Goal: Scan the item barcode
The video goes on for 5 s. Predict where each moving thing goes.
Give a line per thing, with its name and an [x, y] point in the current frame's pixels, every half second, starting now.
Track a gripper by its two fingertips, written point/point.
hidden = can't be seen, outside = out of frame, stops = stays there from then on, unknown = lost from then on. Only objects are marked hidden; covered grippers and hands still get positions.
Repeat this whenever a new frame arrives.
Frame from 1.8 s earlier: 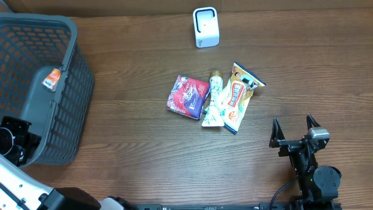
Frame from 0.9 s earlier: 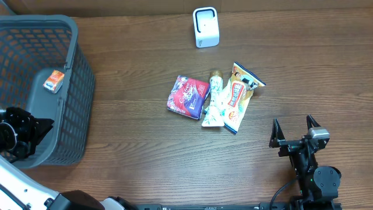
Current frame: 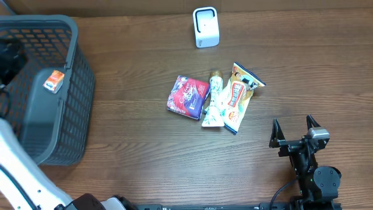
small orange tissue pack: [54, 81] [54, 81] [54, 81] [54, 82] [55, 82] [56, 84] [57, 86] [57, 89] [59, 90] [62, 88] [62, 88]
robot's left gripper: outside/[19, 43] [9, 86]/[34, 67] [30, 87]/[55, 75] [40, 77]/[64, 71] [45, 77]/[66, 73] [51, 80]/[66, 77] [58, 85]/[63, 84] [60, 88]/[60, 88] [30, 62]/[30, 62] [18, 68]/[34, 53] [48, 86]/[61, 75]

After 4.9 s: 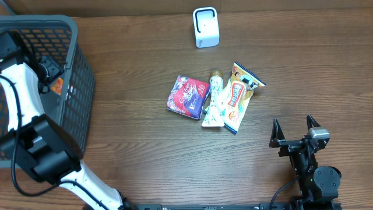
small orange tissue pack: [62, 88] [62, 88] [54, 79] [73, 72] [150, 79] [213, 86] [218, 93] [222, 101] stops
robot's left gripper: [44, 85]/[58, 72] [60, 93]/[70, 84] [67, 91]/[67, 91] [24, 47]/[24, 47] [126, 44]/[126, 44] [222, 87]/[222, 87] [221, 98]/[226, 98] [165, 68]/[175, 65] [100, 69]/[126, 51] [63, 74]/[92, 56] [56, 77]/[87, 59]
robot's right gripper: [275, 119]/[306, 116] [275, 119]/[306, 116] [275, 119]/[306, 116] [275, 119]/[306, 116] [275, 119]/[306, 116] [275, 119]/[306, 116] [275, 119]/[306, 116] [275, 119]/[306, 116] [275, 119]/[306, 116] [259, 129]/[285, 113] [261, 124]/[286, 109]

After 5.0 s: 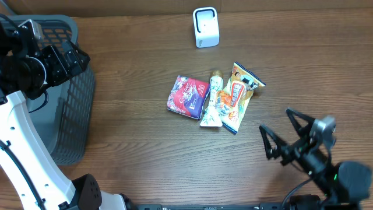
small orange tissue pack: [223, 103] [223, 103] [223, 103] [223, 102] [221, 103] [219, 106] [212, 109] [205, 112] [202, 114] stops
pink and purple pack: [188, 97] [188, 97] [188, 97] [188, 97] [187, 96] [186, 96] [182, 93] [178, 90] [175, 88] stops
white tube with gold cap: [213, 100] [213, 100] [213, 100] [213, 100] [212, 100] [209, 100] [205, 101] [201, 101] stops
yellow wet wipes pack: [237, 97] [237, 97] [237, 97] [237, 97] [237, 97] [237, 98] [242, 103] [248, 108] [256, 113] [267, 117] [259, 115]
robot's right gripper: [261, 124]/[286, 109] [236, 88]/[249, 82] [238, 87]/[258, 99] [251, 106]/[257, 110] [250, 78]/[253, 80] [221, 106]/[221, 106] [213, 109]/[213, 109] [235, 93]/[236, 93] [264, 101]/[264, 101] [282, 104]/[283, 104] [271, 110]/[271, 110]

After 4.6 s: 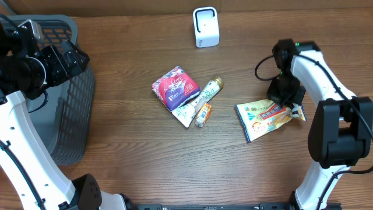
yellow wet wipes pack: [269, 117] [256, 115] [246, 113] [244, 115] [255, 119] stops
robot's left gripper: [55, 77]/[87, 59] [55, 77]/[86, 59] [55, 77]/[87, 59] [55, 77]/[87, 59] [55, 77]/[86, 59] [55, 77]/[87, 59] [55, 77]/[86, 59] [56, 74]/[86, 54] [169, 88]/[192, 87] [209, 122]/[234, 124] [218, 123]/[237, 121]
robot's right gripper: [282, 107]/[283, 108] [264, 108]/[264, 108] [256, 97]/[256, 97] [236, 115]/[236, 115] [272, 102]/[272, 102] [277, 116]/[277, 116] [292, 96]/[295, 97] [285, 74]/[315, 87] [299, 76]/[329, 90] [291, 97]/[319, 110] [286, 103]/[311, 116]

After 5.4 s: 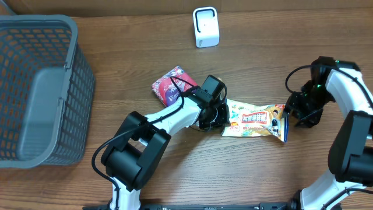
pink and purple pack: [175, 88] [169, 85] [167, 84] [164, 82] [161, 80] stops
white tube with gold cap: [199, 101] [192, 97] [190, 97] [187, 96] [183, 95] stops
yellow wet wipes pack: [254, 120] [241, 113] [241, 113] [240, 113] [240, 113] [239, 112] [243, 110] [272, 103] [249, 99] [279, 105] [285, 106]
robot's left gripper: [227, 124]/[228, 124] [214, 119]/[214, 119] [213, 118]/[213, 118] [203, 115]/[203, 115] [194, 106]/[209, 99] [187, 110]/[210, 99] [186, 112]/[209, 101] [186, 112]/[209, 101] [183, 116]/[207, 105] [182, 118]/[206, 108] [182, 118]/[206, 108]
robot's right gripper: [281, 119]/[294, 126] [270, 107]/[270, 107] [248, 117]/[248, 117] [287, 121]/[287, 121] [268, 98]/[296, 109] [251, 112]/[271, 123] [266, 113]/[266, 113] [299, 83]/[299, 83] [267, 94]/[267, 94] [294, 93]/[294, 93] [321, 93]/[321, 93]

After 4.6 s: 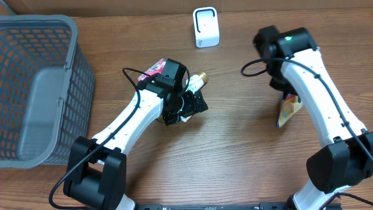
yellow wet wipes pack: [290, 107] [284, 105] [267, 101] [246, 98] [244, 99] [238, 102] [234, 104] [232, 106] [227, 108] [245, 98] [258, 97]
robot's right gripper: [302, 90]/[302, 90] [317, 92]/[317, 92] [246, 87]/[252, 88] [251, 79]/[264, 83] [232, 98]/[237, 100] [218, 106]/[222, 107] [256, 85]/[282, 93] [245, 96]/[265, 103] [250, 105]/[250, 105] [265, 91]/[265, 91] [291, 87]/[291, 87]

